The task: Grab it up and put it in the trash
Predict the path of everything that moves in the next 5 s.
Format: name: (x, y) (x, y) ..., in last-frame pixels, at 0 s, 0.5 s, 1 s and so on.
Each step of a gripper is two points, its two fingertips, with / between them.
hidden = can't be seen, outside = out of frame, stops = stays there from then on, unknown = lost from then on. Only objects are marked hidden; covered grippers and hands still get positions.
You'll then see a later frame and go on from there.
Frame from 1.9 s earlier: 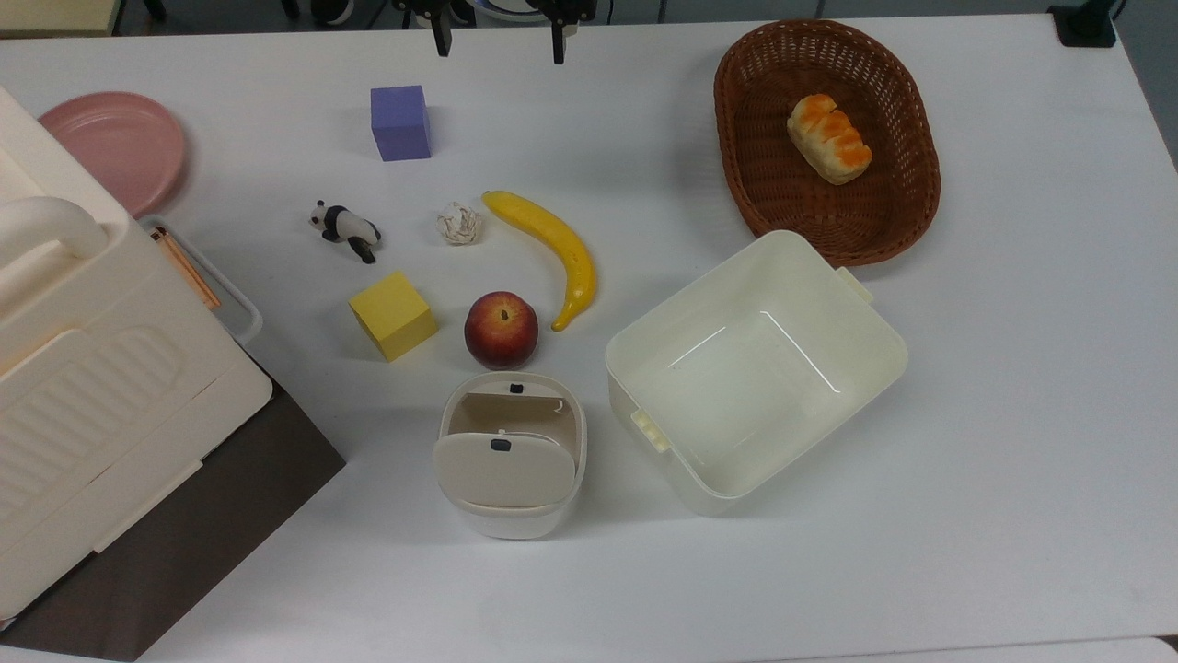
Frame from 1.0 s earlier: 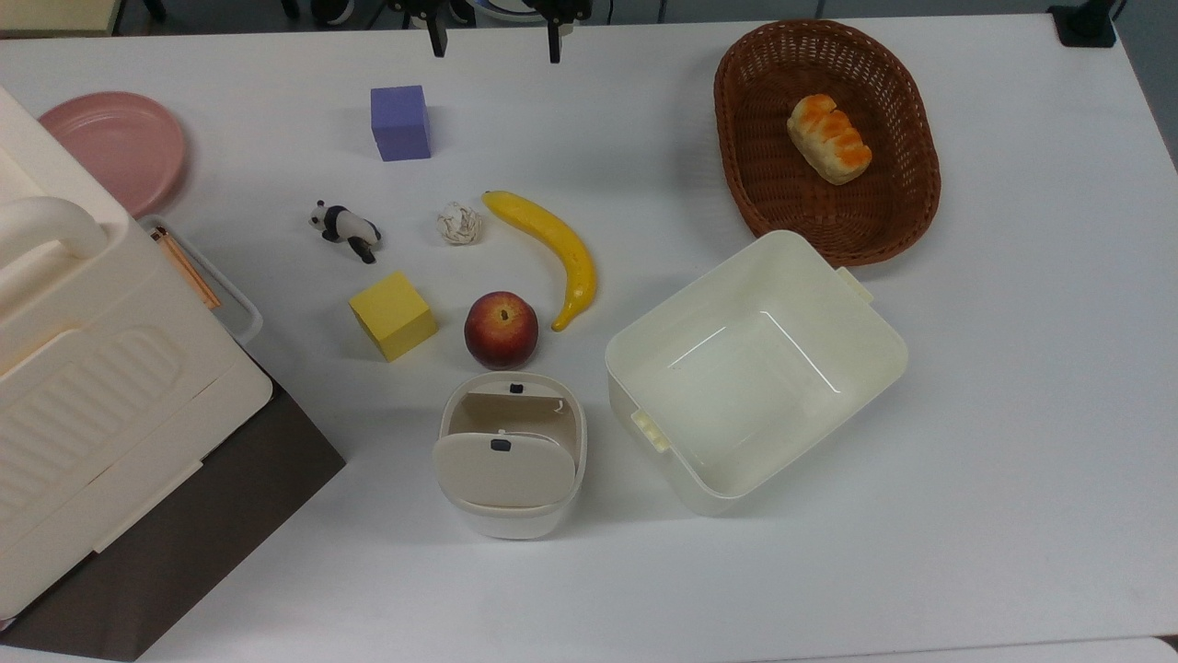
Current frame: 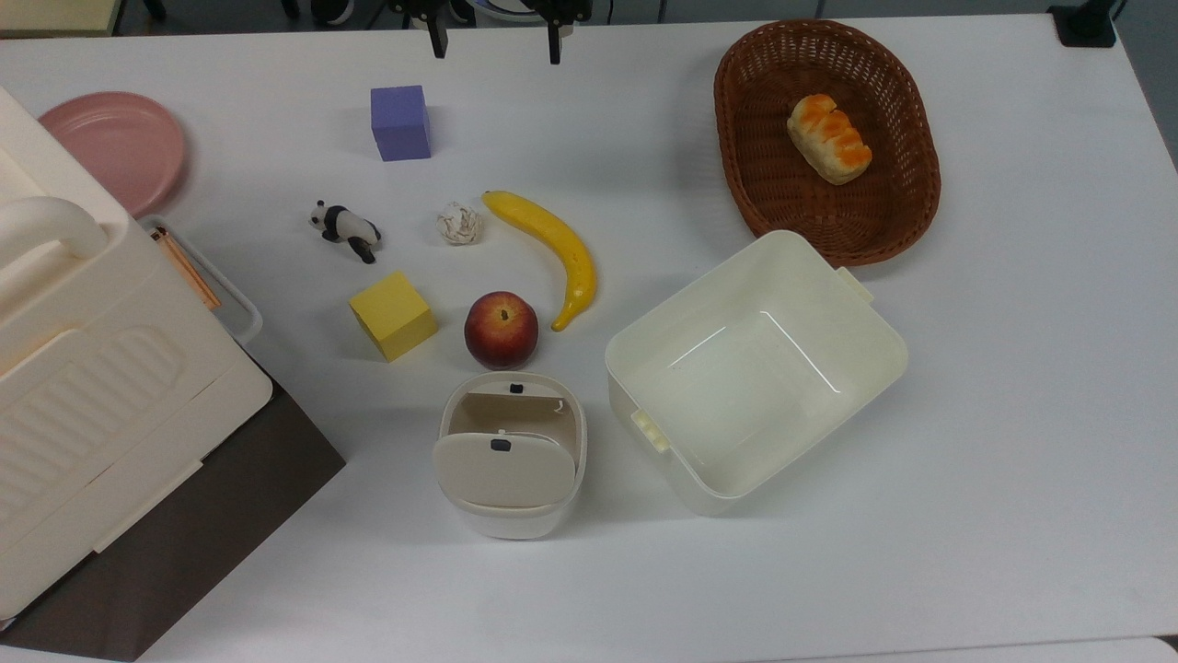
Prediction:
gripper: (446, 51)/(551, 58) (448, 55)/(552, 61) (450, 47)/(552, 54) (429, 16)/(528, 25) (383, 66)/(470, 84) (371, 97)/(448, 123) (384, 142)/(459, 169) (396, 167)/(469, 193) (411, 188)/(481, 213) (418, 205)/(488, 229) (436, 221)/(480, 235)

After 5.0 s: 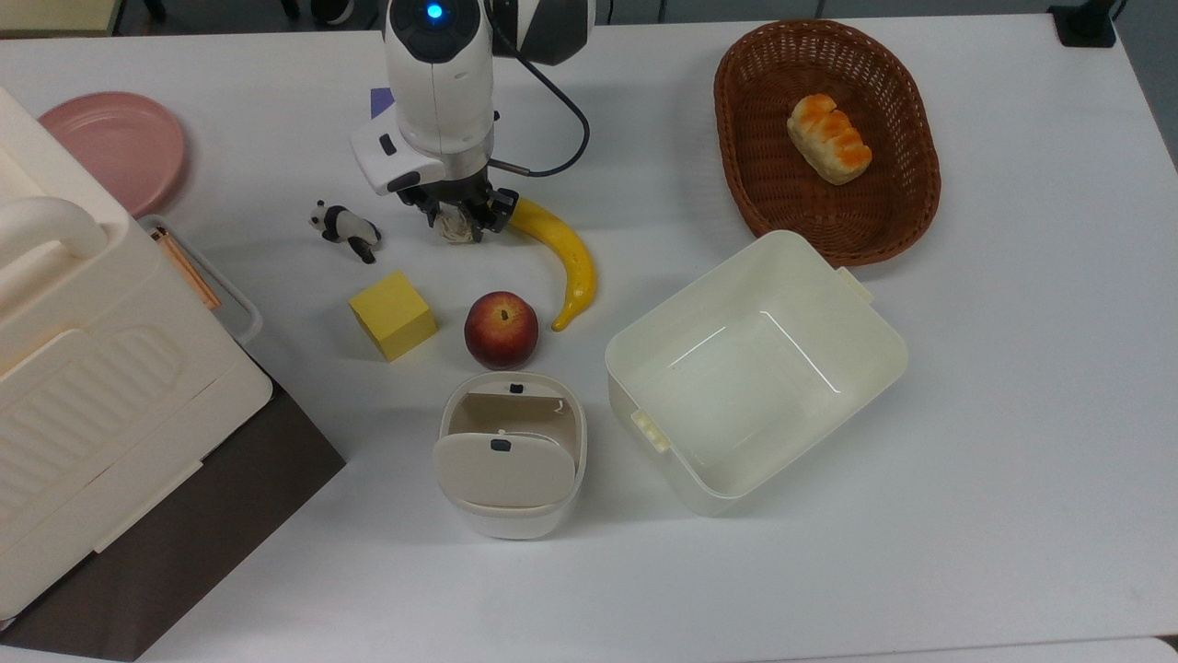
crumpled white paper ball: (455, 225) (449, 225) (437, 221) (449, 236) (467, 300) (474, 355) (486, 392) (497, 403) hidden hidden hidden
gripper: (436, 221)/(480, 235) (446, 234)/(463, 240) (432, 225)/(452, 231) (445, 244)/(466, 251) (459, 312)/(481, 318) (465, 373)/(486, 379) (478, 404)/(499, 409) (485, 418)/(512, 424) (451, 406)/(545, 426) (445, 395)/(545, 417) (434, 263)/(538, 289)

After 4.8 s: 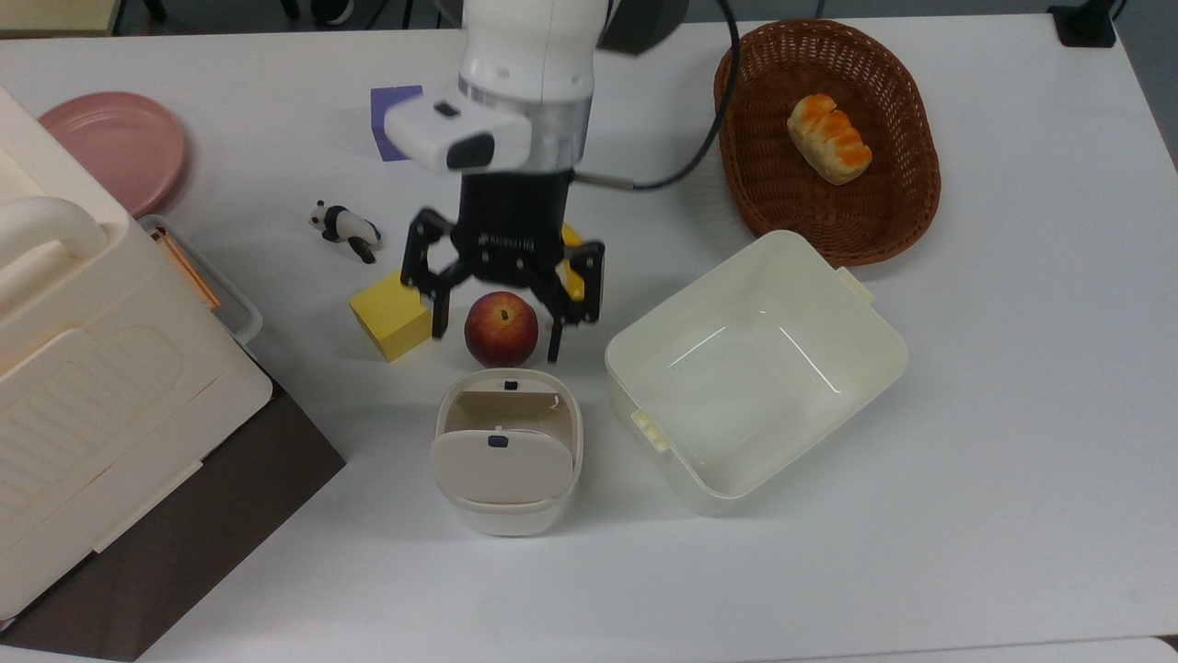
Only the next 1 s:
gripper: (443, 334)/(548, 357) (416, 145)/(519, 177) (406, 44)/(511, 56)

